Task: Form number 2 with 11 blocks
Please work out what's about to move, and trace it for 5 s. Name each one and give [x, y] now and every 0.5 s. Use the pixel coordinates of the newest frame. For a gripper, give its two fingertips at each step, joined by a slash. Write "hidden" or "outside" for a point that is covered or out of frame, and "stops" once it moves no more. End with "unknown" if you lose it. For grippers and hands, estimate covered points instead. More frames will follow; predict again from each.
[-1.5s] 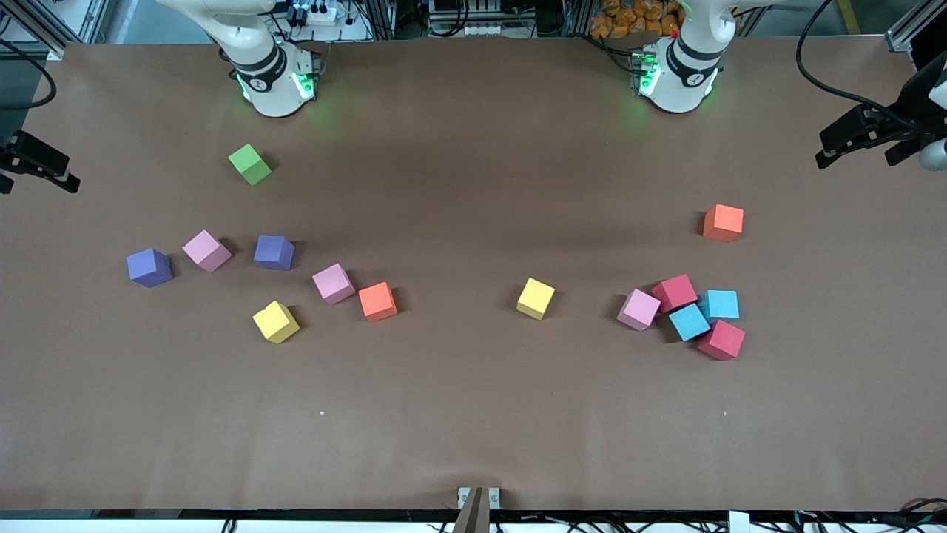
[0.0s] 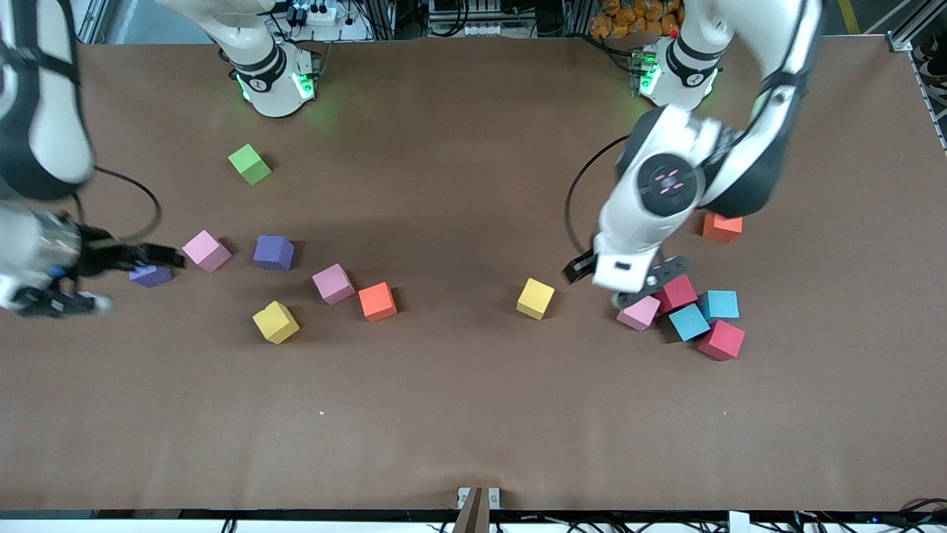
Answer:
yellow block: [536, 299] [536, 299] [536, 299] [536, 299] [536, 299] [536, 299] hidden [473, 200] [466, 164] stops
robot's left gripper: [574, 278]/[612, 253] [536, 307]/[559, 274] [532, 314]/[552, 281] [534, 318]/[554, 285] [533, 317]/[553, 285] [527, 311]/[548, 283] [487, 269]/[508, 260] [450, 180]/[472, 179] [458, 153]/[479, 153] [463, 163]/[484, 162] [462, 167]/[483, 167]
robot's right gripper: [142, 269]/[186, 265] [230, 302]/[271, 295] [286, 299]/[326, 290] [308, 301]/[346, 287] [306, 293]/[344, 279] [309, 290]/[346, 277] [307, 290]/[344, 277] [310, 287]/[347, 274] [313, 288]/[349, 276] [324, 288]/[346, 280] [317, 290]/[340, 283]

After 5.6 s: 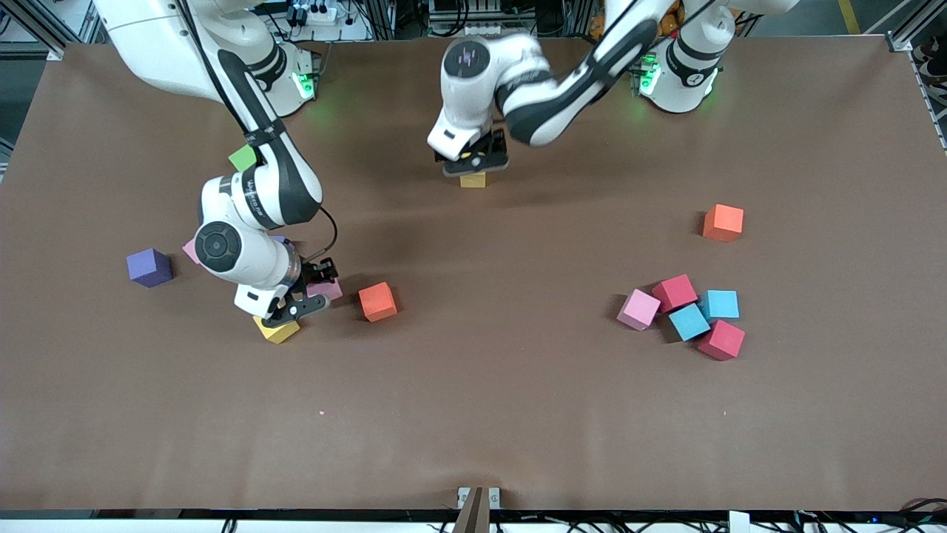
pink block: [323, 289] [324, 274] [383, 221] [428, 180] [434, 174] [441, 168] stops
pink block: [639, 309] [639, 309] [639, 309] [639, 309] [639, 309] [639, 309] [639, 309] [636, 310] [623, 307] [590, 280] [557, 249]
robot's left gripper: [451, 164]/[489, 158] [516, 201]/[553, 178] [629, 285]/[660, 254] [641, 318]/[666, 285] [635, 329]/[657, 296] [630, 328]/[651, 294] [627, 326]/[647, 294] [628, 323]/[642, 300] [617, 321]/[627, 297] [583, 291]/[587, 265] [557, 261]/[558, 235]
robot's right gripper: [307, 288]/[330, 279] [308, 277]/[328, 260] [394, 225]/[402, 202] [427, 187]/[429, 165] [435, 169]/[439, 148] [440, 172]/[443, 152] [442, 174]/[445, 154] [445, 177]/[448, 157] [445, 179]/[449, 157] [448, 177]/[453, 145] [408, 184]/[423, 148]

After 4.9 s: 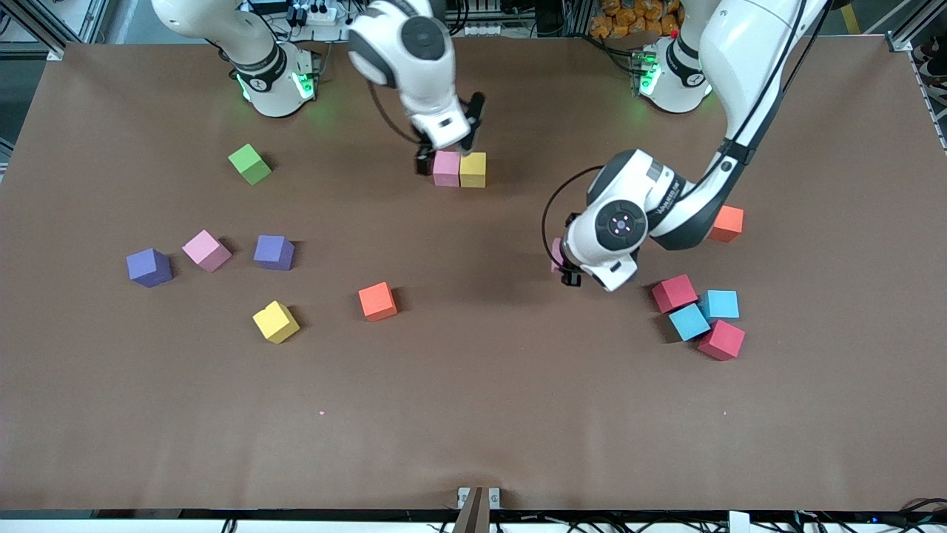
pink block: [567, 258] [531, 223] [516, 201] [508, 185] [505, 178] [503, 176] stops
robot's left gripper: [564, 269]/[565, 243] [523, 232]/[523, 207] [514, 210]/[515, 187] [505, 195]/[505, 173] [500, 188]/[502, 166] [500, 188]/[501, 166] [497, 185]/[499, 163] [496, 185]/[498, 163] [495, 188]/[499, 159] [487, 181]/[493, 148] [485, 177]/[491, 143]
robot's right gripper: [427, 172]/[437, 137] [335, 235]/[366, 204] [283, 256]/[324, 238] [306, 246]/[347, 229] [356, 257]/[394, 238] [365, 280]/[401, 258] [365, 303]/[401, 283] [364, 309]/[399, 291] stops

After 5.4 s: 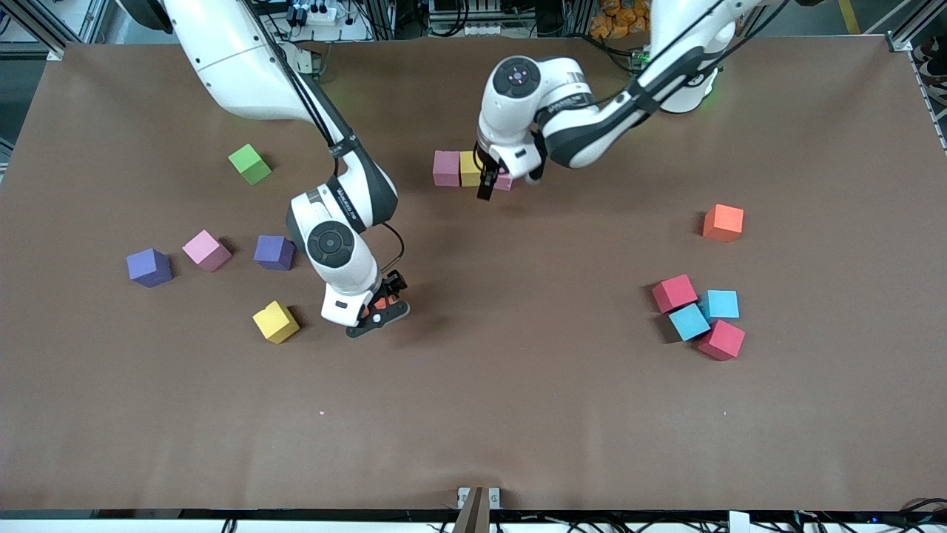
orange block: [377, 302] [379, 303] [381, 303] [408, 284] [464, 237] [493, 210] [498, 203] [499, 197] stops
robot's left gripper: [484, 194]/[492, 159] [536, 269]/[557, 236] [610, 296]/[647, 277] [652, 297]/[693, 291] [653, 309]/[692, 294] [661, 315]/[700, 299] [666, 313]/[708, 301] [664, 317]/[706, 306] [673, 321]/[715, 309] [672, 327]/[714, 315] [666, 330]/[707, 318]
robot's right gripper: [358, 314]/[394, 296] [363, 314]/[398, 296] [367, 310]/[393, 297] [387, 294]/[410, 285] [450, 238]/[475, 236] [487, 208]/[510, 208] [484, 207]/[506, 209] [487, 200]/[510, 202] stops

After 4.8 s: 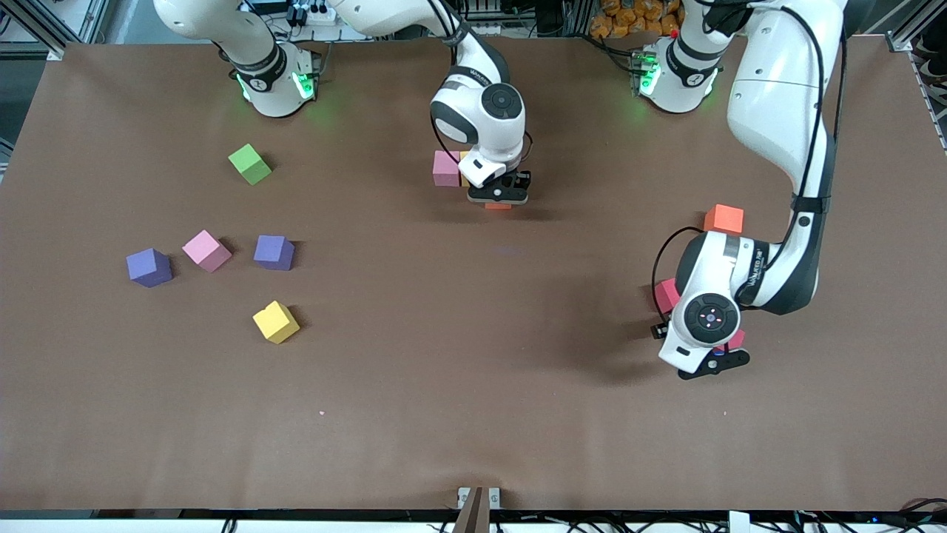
light blue block: hidden hidden hidden hidden hidden hidden [582, 296] [536, 264] [517, 241] [508, 228] [505, 221]
robot's left gripper: [668, 330]/[709, 317] [666, 330]/[707, 318] [664, 329]/[704, 317] [668, 326]/[699, 318] [671, 323]/[694, 316] [638, 326]/[663, 319] [568, 294]/[592, 290] [516, 255]/[539, 254] [505, 235]/[527, 234] [497, 229]/[518, 229] [493, 224]/[515, 224]
robot's right gripper: [487, 195]/[509, 197] [486, 194]/[511, 195] [481, 190]/[518, 192] [448, 207]/[488, 211] [384, 248]/[425, 246] [320, 275]/[360, 267] [282, 293]/[320, 275] [255, 329]/[287, 298] [249, 344]/[278, 311] [258, 339]/[287, 309] [256, 331]/[287, 304]

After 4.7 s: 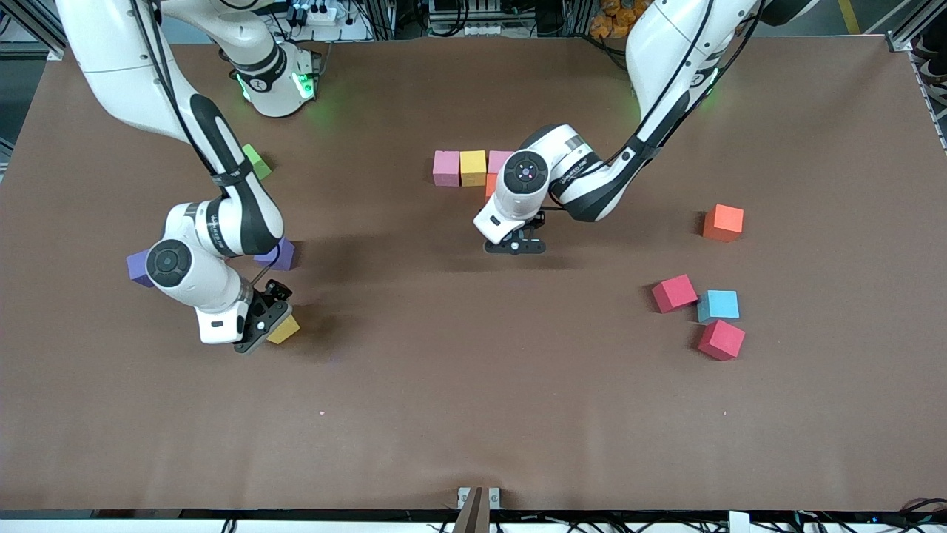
yellow block: [275, 321] [275, 321] [275, 321] [275, 321] [275, 321] [278, 321] [283, 318] [292, 316] [325, 307] [395, 266] [453, 229]
robot's left gripper: [497, 228]/[518, 228] [490, 220]/[512, 220] [491, 218]/[513, 217] [489, 215]/[511, 214] [490, 214]/[511, 214] [486, 211]/[507, 211] [486, 208]/[508, 208] [475, 210]/[512, 207] [508, 193]/[552, 183] [595, 229]/[643, 216] [667, 269]/[711, 256]
robot's right gripper: [256, 337]/[285, 307] [257, 330]/[288, 304] [257, 329]/[289, 304] [256, 328]/[289, 304] [256, 329]/[289, 305] [264, 326]/[285, 311] [270, 325]/[288, 310] [277, 320]/[294, 304] [307, 312]/[322, 294] [384, 280]/[393, 260] [449, 233]/[451, 213]

